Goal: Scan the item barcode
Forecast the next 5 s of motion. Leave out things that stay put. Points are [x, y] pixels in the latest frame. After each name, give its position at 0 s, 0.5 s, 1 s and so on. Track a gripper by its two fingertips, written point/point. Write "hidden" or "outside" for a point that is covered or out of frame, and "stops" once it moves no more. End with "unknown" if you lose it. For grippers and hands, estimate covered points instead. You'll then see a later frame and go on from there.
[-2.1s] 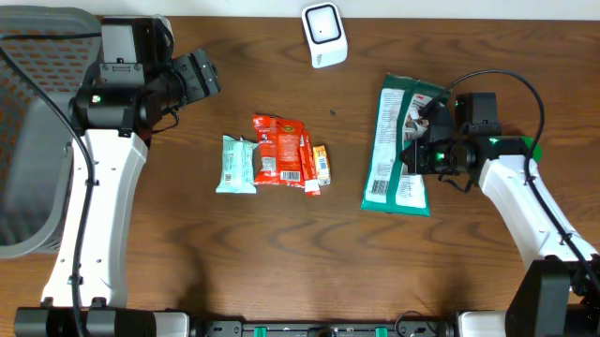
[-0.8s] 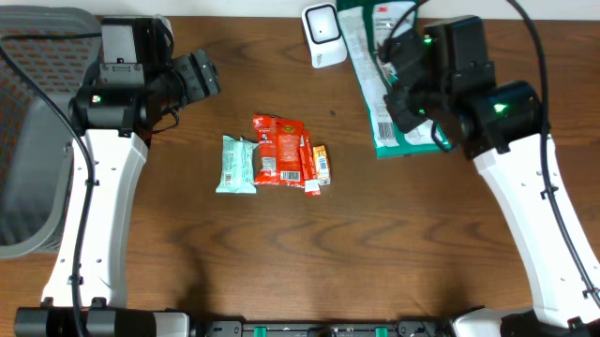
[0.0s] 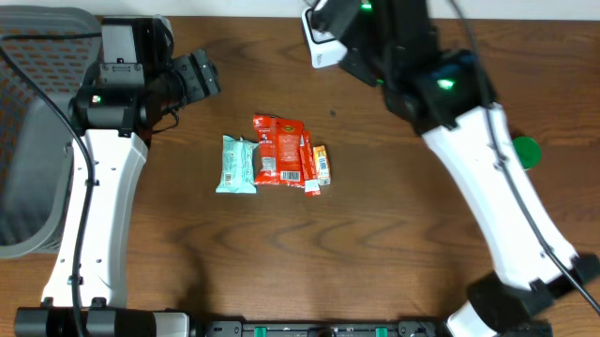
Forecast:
green and white 3M pouch: hidden [359, 4] [336, 3] [327, 5] [323, 10] [316, 15] [313, 18] [387, 36] [468, 88] [457, 134] [434, 142]
robot's right gripper: [355, 24]/[355, 24] outside outside [309, 0]/[309, 0] [304, 7]/[304, 7] [301, 18]/[301, 18] [299, 20]/[299, 20] [377, 16]/[377, 16] [464, 98]/[464, 98] [453, 139]/[454, 139] [444, 143]/[468, 142]

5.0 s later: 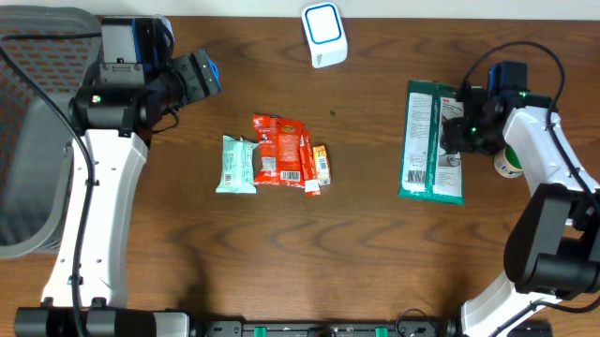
green and white 3M pouch: [434, 142] [434, 142] [434, 142] [434, 142] [445, 142] [456, 142] stops
robot's right gripper: [444, 143]/[468, 142] [409, 132]/[426, 132] [389, 152]/[407, 149] [407, 150]/[426, 149] [385, 145]/[394, 144] [414, 146]/[424, 146] [390, 122]/[416, 119] [328, 134]/[355, 126] [308, 165]/[330, 158] [312, 170]/[331, 163] [325, 163]/[333, 160]

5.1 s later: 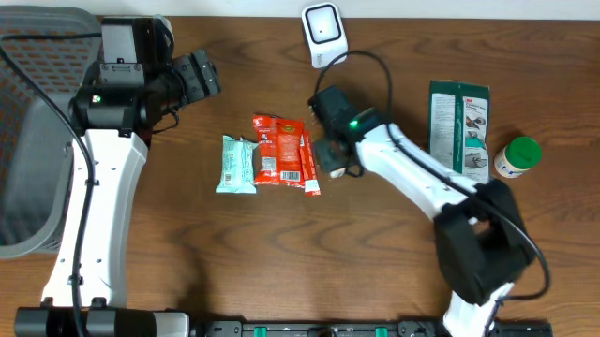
small orange tissue pack: [334, 159] hidden hidden hidden hidden [364, 158] [364, 158] [364, 158] [371, 156] [378, 154] [385, 151]
robot's right gripper: [332, 157]/[340, 155] [380, 141]/[388, 139] [382, 164]/[397, 160] [367, 162]/[384, 157] [355, 161]/[373, 157] [374, 144]/[394, 145] [365, 155]/[377, 157] [366, 157]/[377, 158] [369, 159]/[373, 159] [377, 151]/[377, 151] [396, 146]/[396, 146]

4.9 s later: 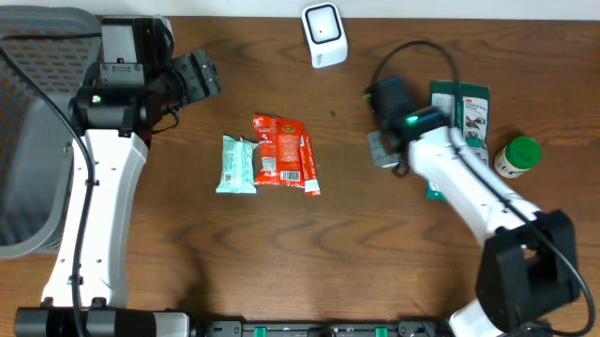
small orange tissue pack: [384, 152] [388, 150] [385, 152] [380, 157] hidden hidden [378, 162] [378, 162] [378, 162] [378, 162] [382, 153]
robot's right gripper: [395, 147]/[395, 147] [389, 148]/[389, 148] [384, 154]/[384, 154] [377, 163]/[382, 158] [372, 166]/[383, 157] [366, 147]/[388, 137] [367, 159]/[387, 151] [368, 166]/[385, 158] [373, 165]/[385, 159] [377, 165]/[383, 162] [382, 159]/[382, 159]

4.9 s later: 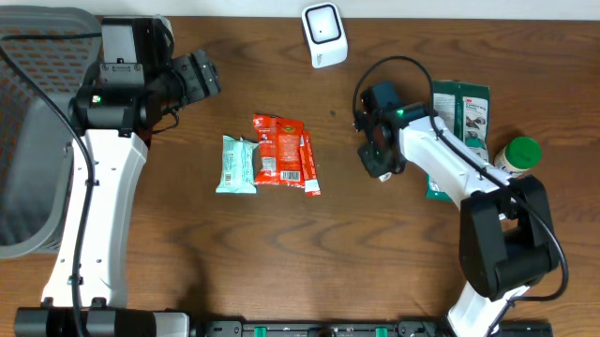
small orange tissue pack: [380, 163] [390, 115] [375, 33] [347, 24] [326, 17] [328, 12] [328, 16] [330, 24] [333, 29] [374, 45] [424, 76]
robot's right gripper: [380, 164]/[383, 163] [391, 109]/[392, 109] [373, 41]/[374, 41] [338, 14]/[339, 13] [329, 27]/[330, 26] [328, 21]/[329, 21] [332, 22]/[333, 22] [330, 34]/[330, 34] [330, 32]/[331, 32] [365, 40]/[366, 40] [431, 77]/[432, 77]

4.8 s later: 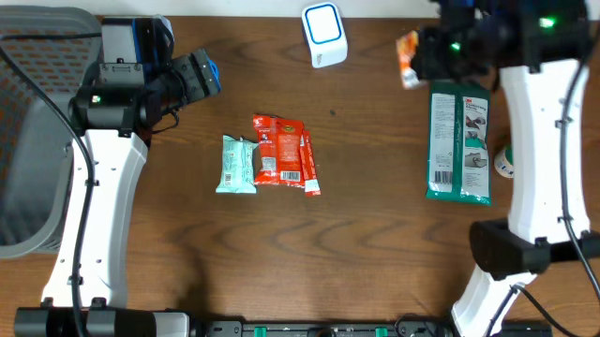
small orange tissue pack: [413, 60] [439, 101] [435, 122] [432, 144] [425, 162] [406, 166] [406, 166] [416, 165] [422, 164] stops
robot's right gripper: [416, 66]/[418, 66] [440, 106]/[441, 106] [432, 134]/[433, 134] [421, 162]/[433, 163] [431, 144]/[452, 146] [411, 148]/[418, 148] [381, 166]/[384, 166] [404, 169]/[411, 168] [365, 137]/[384, 136] [295, 147]/[317, 140] [304, 166]/[320, 162]

